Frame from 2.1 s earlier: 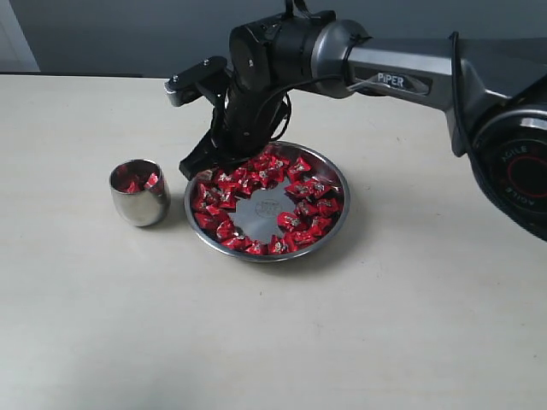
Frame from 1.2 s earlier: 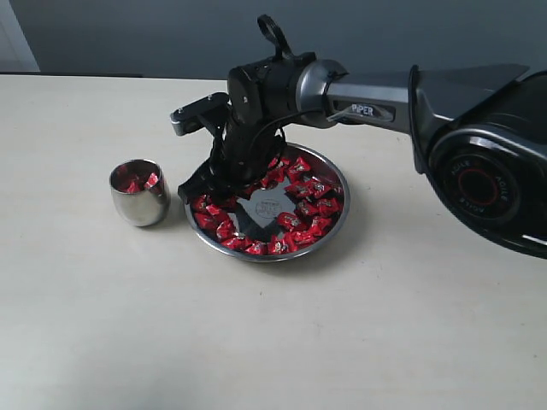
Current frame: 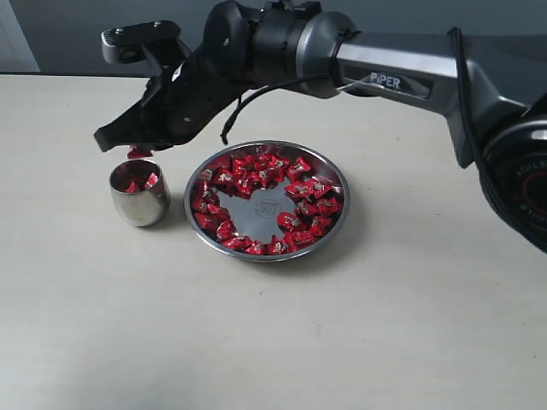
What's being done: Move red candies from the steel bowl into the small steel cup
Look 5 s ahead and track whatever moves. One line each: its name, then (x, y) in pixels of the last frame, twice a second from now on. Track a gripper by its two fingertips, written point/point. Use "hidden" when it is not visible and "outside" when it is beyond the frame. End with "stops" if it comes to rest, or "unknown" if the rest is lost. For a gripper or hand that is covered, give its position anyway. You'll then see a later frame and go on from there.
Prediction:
red wrapped candy: (139, 152) (141, 177) (142, 182) stops
red wrapped candy: (298, 190) (298, 190) (298, 190) (298, 190) (298, 190) (295, 189) (236, 164) (170, 156) (130, 177) (122, 181) (122, 181)
robot's right gripper: (139, 147)/(140, 147) (122, 177)/(147, 166) (262, 179)/(283, 167) (276, 199)/(296, 187) (285, 207)/(304, 193) (300, 197)/(301, 197) (234, 180)/(234, 180) (113, 153)/(113, 153) (136, 161)/(159, 152) (238, 188)/(258, 179) (199, 211)/(220, 203)

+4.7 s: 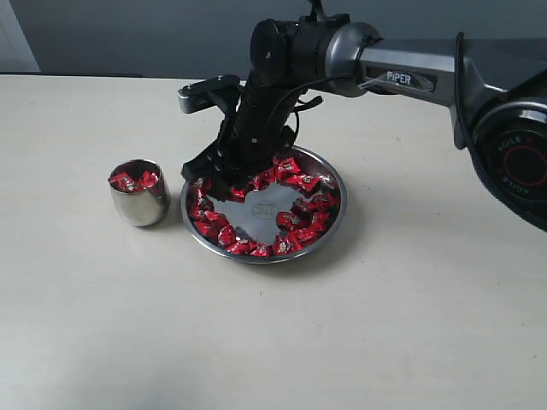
red wrapped candy: (215, 220) (214, 220) (209, 212) (203, 200) hidden hidden (133, 173) stops
robot's right gripper: (211, 198)/(232, 189) (199, 225)/(219, 218) (201, 235)/(220, 228) (206, 232)/(216, 229) (184, 176)/(195, 173) (121, 159)/(133, 156) (117, 162)/(138, 156) (206, 203)/(224, 193) (212, 217)/(230, 207) (217, 228)/(234, 218) (211, 235)/(241, 216)

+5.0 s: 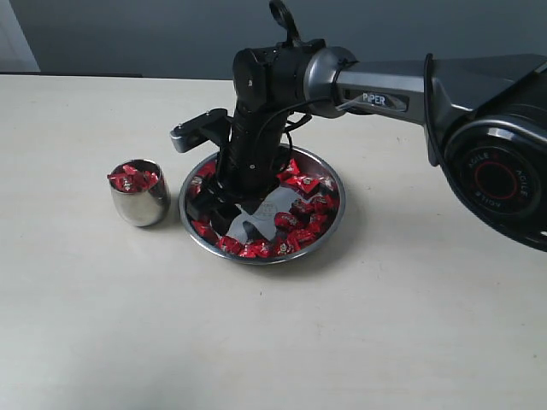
red wrapped candy: (229, 244) (229, 244) (230, 245) (231, 245) (225, 234) (202, 203) (166, 176) (138, 168) stops
red wrapped candy: (250, 250) (250, 250) (250, 250) (251, 250) (248, 244) (237, 237) (232, 238) stops
robot's right gripper: (211, 235)/(241, 216) (209, 222)/(240, 203) (208, 244)/(240, 227) (212, 244)/(230, 235) (217, 241)/(218, 240) (185, 190)/(186, 189) (152, 159)/(153, 159) (127, 155)/(128, 155) (137, 157)/(138, 156) (128, 162)/(149, 155) (146, 148)/(166, 137)

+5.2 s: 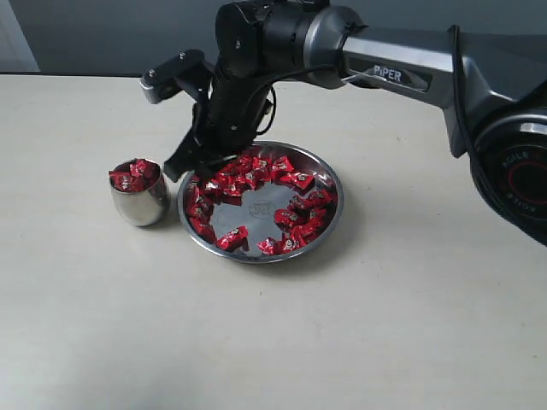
red wrapped candy: (232, 238) (231, 239) (231, 239) (221, 226) (198, 193) (174, 160) hidden (125, 171) stops
robot's right gripper: (193, 182)/(211, 170) (225, 230)/(241, 218) (216, 243)/(233, 231) (220, 252)/(237, 240) (222, 246)/(232, 239) (189, 181)/(200, 175) (123, 147)/(137, 143) (125, 167)/(125, 167) (126, 169)/(126, 169) (127, 170)/(127, 170) (136, 168)/(136, 168)

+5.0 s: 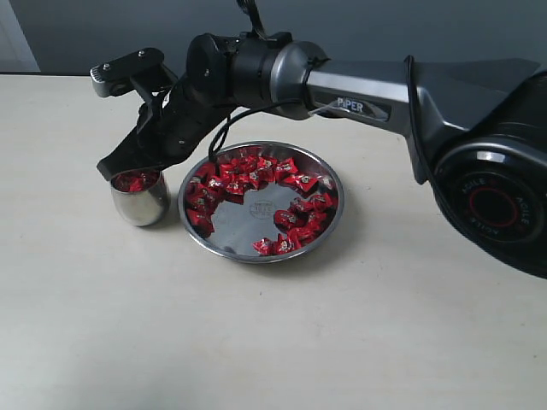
red wrapped candy: (286, 219) (286, 219) (286, 219) (286, 219) (286, 219) (286, 219) (286, 219) hidden hidden hidden (153, 146)
robot's right gripper: (136, 168)/(136, 168) (127, 172)/(148, 161) (128, 158)/(148, 147) (124, 140)/(144, 129) (169, 109)/(169, 109) (237, 151)/(237, 151) (283, 198)/(297, 188) (267, 234)/(291, 219) (268, 214)/(277, 208) (191, 152)/(204, 150) (141, 135)/(155, 132)

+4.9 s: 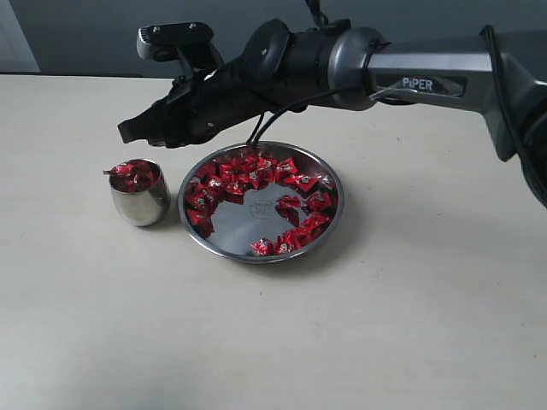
red wrapped candy: (156, 142) (142, 161) (140, 166) (139, 170) stops
robot's right gripper: (146, 136)/(160, 134) (133, 153)/(147, 151) (132, 163)/(146, 160) (130, 165)/(147, 161) (130, 165)/(147, 161) (130, 165)/(147, 161) (130, 165)/(147, 161) (131, 167)/(148, 163) (133, 167)/(150, 162) stops

